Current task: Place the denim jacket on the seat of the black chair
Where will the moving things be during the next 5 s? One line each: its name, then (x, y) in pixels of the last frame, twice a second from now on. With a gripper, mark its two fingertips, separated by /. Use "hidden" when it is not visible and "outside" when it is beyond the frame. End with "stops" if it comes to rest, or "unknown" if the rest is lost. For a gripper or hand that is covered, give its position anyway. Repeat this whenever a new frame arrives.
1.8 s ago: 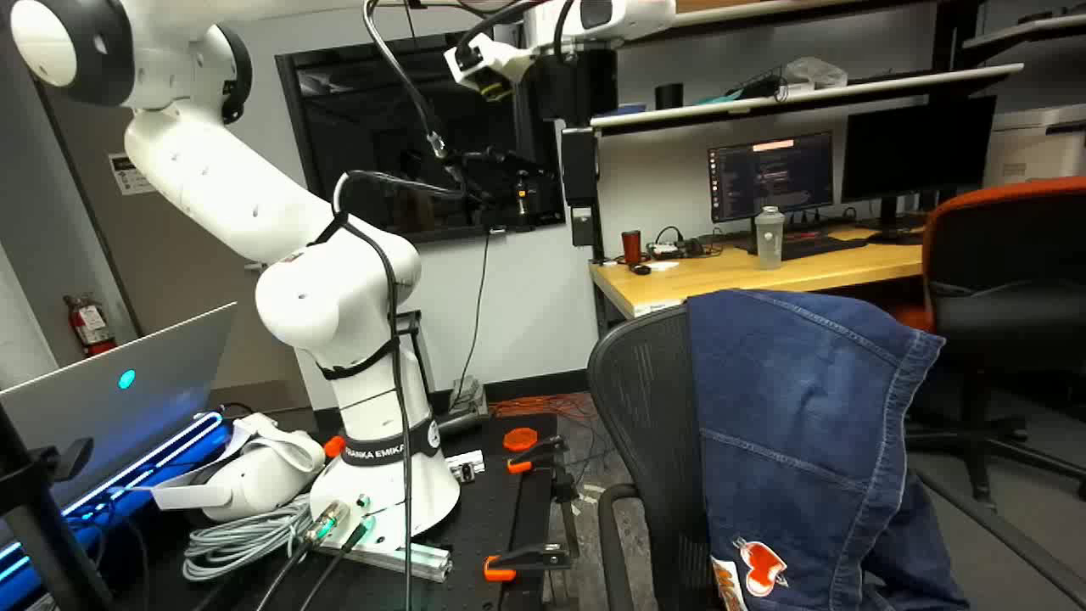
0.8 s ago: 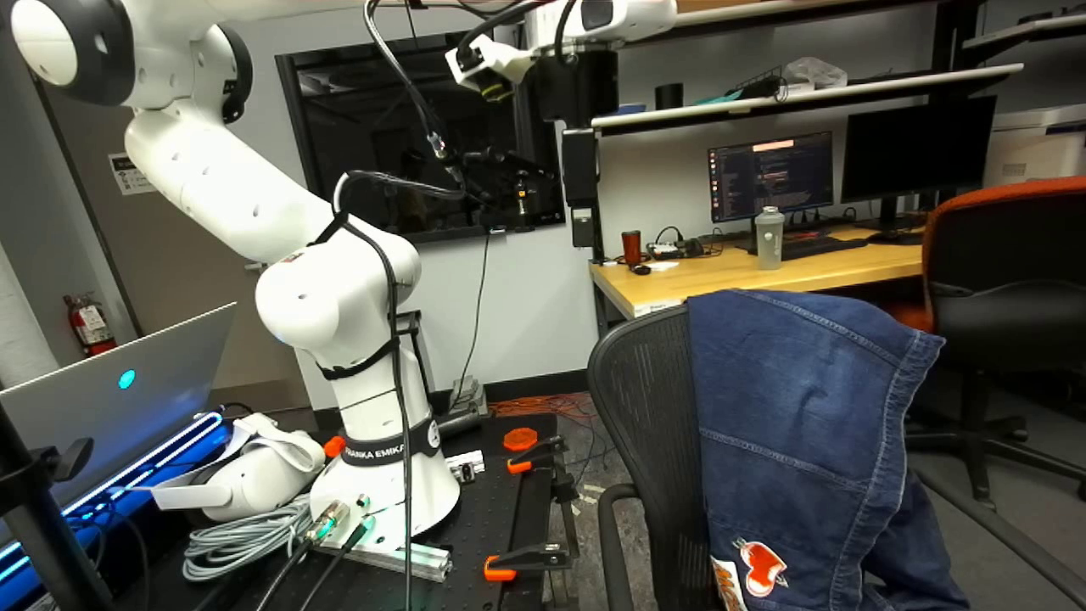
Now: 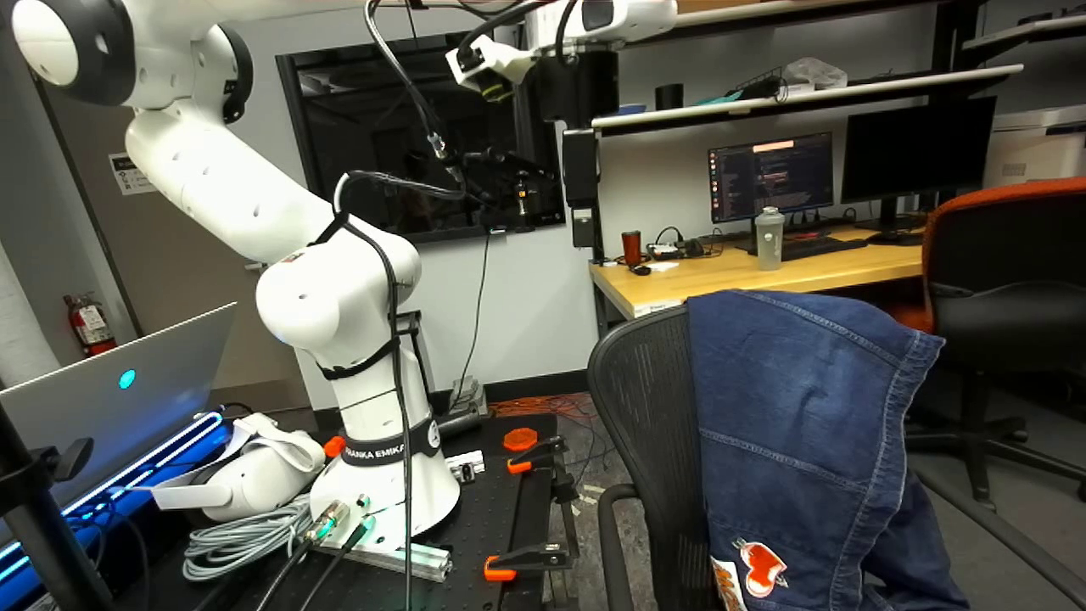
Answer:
gripper: (585, 244)/(586, 228) (586, 249)/(586, 232) (605, 247)/(589, 233) (623, 231)/(600, 218) (629, 233)/(606, 221) (676, 264)/(650, 250) (698, 276)/(679, 254) (699, 280)/(681, 257) (712, 272)/(692, 250) (723, 284)/(706, 260) (742, 303)/(727, 276)

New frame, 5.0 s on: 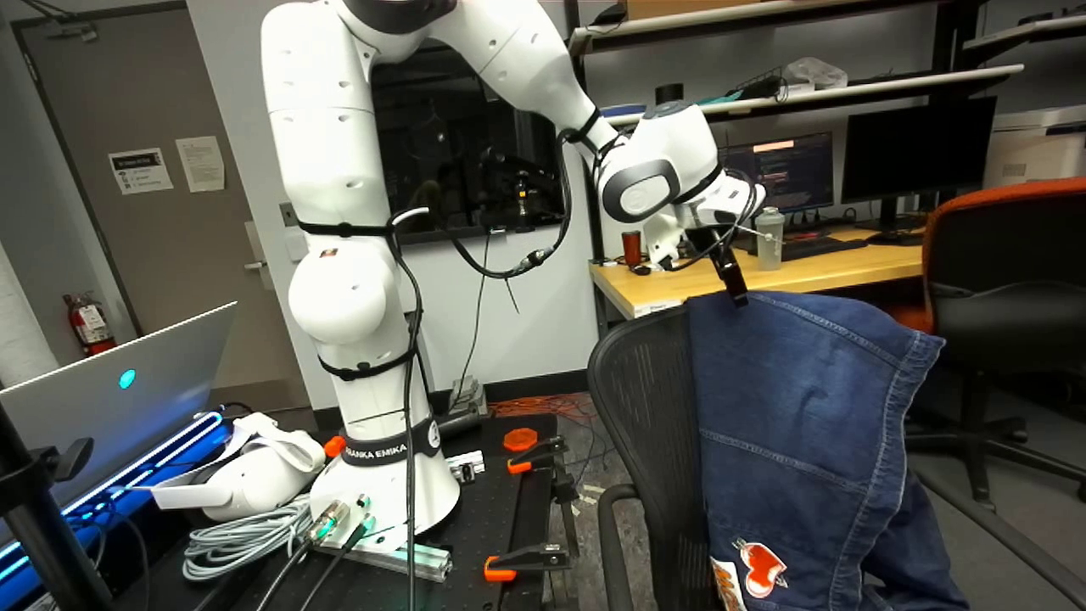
gripper: (742, 303)/(727, 276) (744, 312)/(735, 292) (746, 311)/(740, 296) (759, 287)/(753, 271) (771, 220)/(763, 203) (766, 273)/(759, 256) (752, 323)/(747, 305) (698, 351)/(694, 319) (665, 345)/(657, 314) (675, 358)/(659, 331) (722, 360)/(695, 338)

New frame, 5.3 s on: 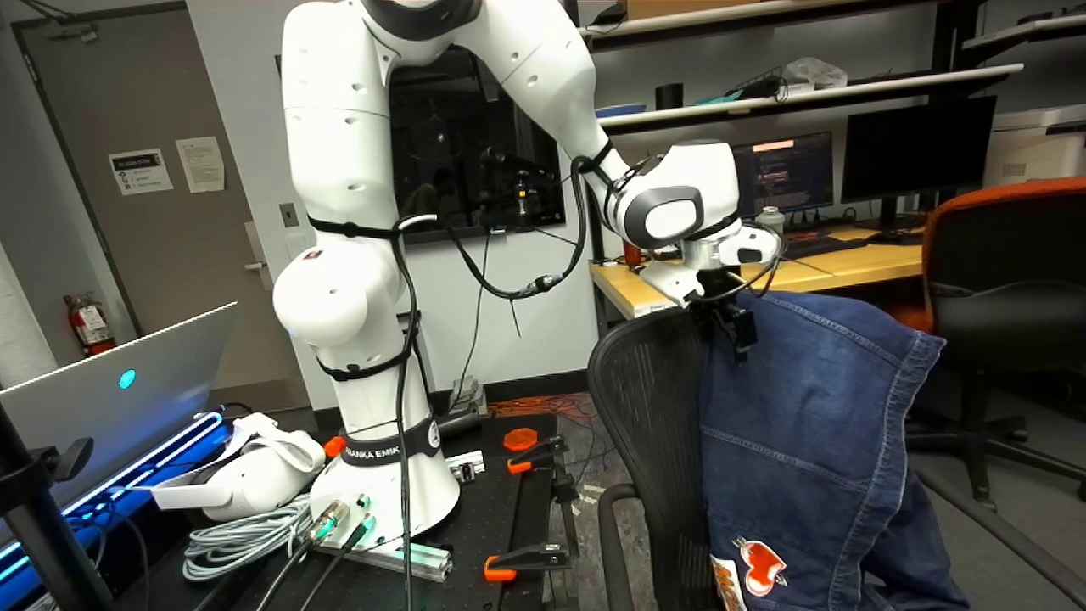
blue denim jacket: (813, 451) (820, 453) (822, 445) (819, 429) (838, 317) (881, 214) (899, 190) (902, 200) (906, 210) (852, 310) (805, 414)
gripper: (740, 360)/(710, 339) (747, 347)/(732, 338) (751, 330)/(749, 328) (771, 256)/(769, 255) (814, 132)/(812, 130) outside outside outside outside (794, 67)/(791, 67) (775, 160)/(772, 160)

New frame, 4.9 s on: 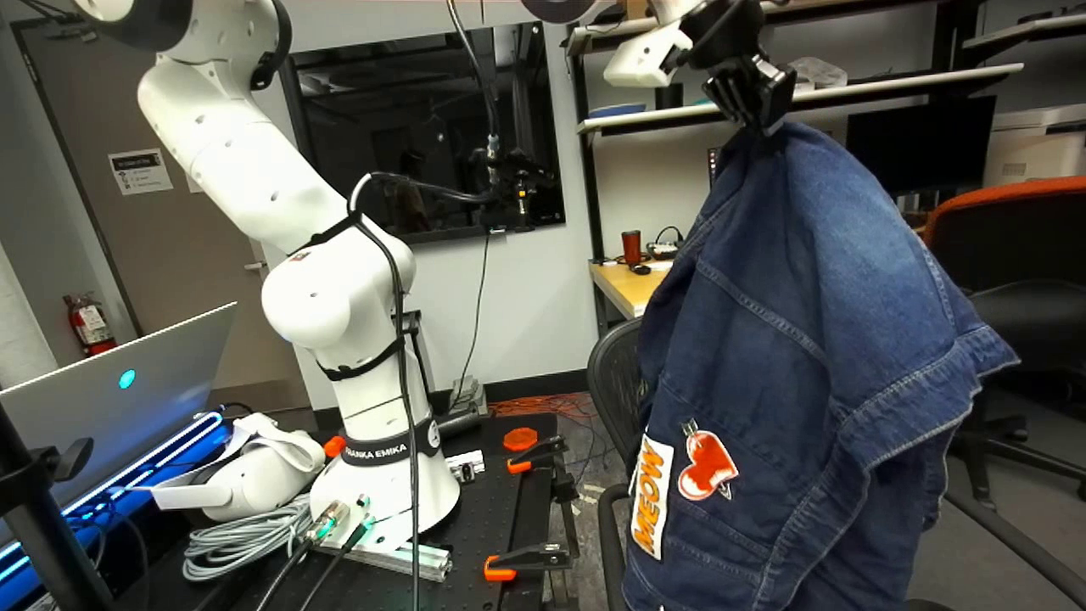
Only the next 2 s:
blue denim jacket: (804, 397) (810, 523) (794, 594) stops
gripper: (779, 148)/(775, 148) (770, 184)/(752, 182) (778, 174)/(733, 170) stops

